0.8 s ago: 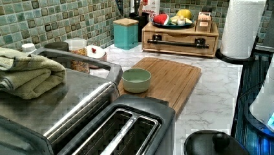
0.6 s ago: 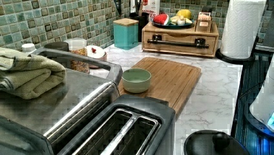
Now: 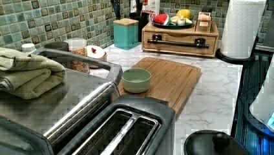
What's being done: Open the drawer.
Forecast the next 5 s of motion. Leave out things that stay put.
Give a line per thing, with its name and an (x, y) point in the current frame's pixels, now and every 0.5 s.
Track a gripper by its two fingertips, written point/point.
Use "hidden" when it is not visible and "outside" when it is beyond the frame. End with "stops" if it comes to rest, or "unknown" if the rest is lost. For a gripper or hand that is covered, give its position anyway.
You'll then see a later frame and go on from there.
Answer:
black robot gripper: (119, 19)/(140, 16) (133, 32)/(146, 26) (142, 32)/(153, 26) (151, 32)/(161, 26) (157, 34)/(166, 28) (162, 37)/(169, 30) (167, 40)/(173, 33) (168, 44)/(174, 36) (167, 50)/(173, 42) (168, 56)/(173, 48) (171, 58)/(172, 52)

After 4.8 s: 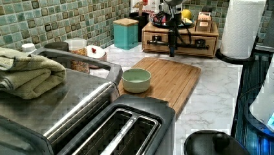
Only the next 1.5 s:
wooden drawer with black handle: (179, 39) (179, 42) (178, 46) (177, 49)
black robot gripper: (172, 57)/(173, 51) (170, 60)/(172, 55) (169, 64)/(170, 59) (168, 67)/(169, 63)

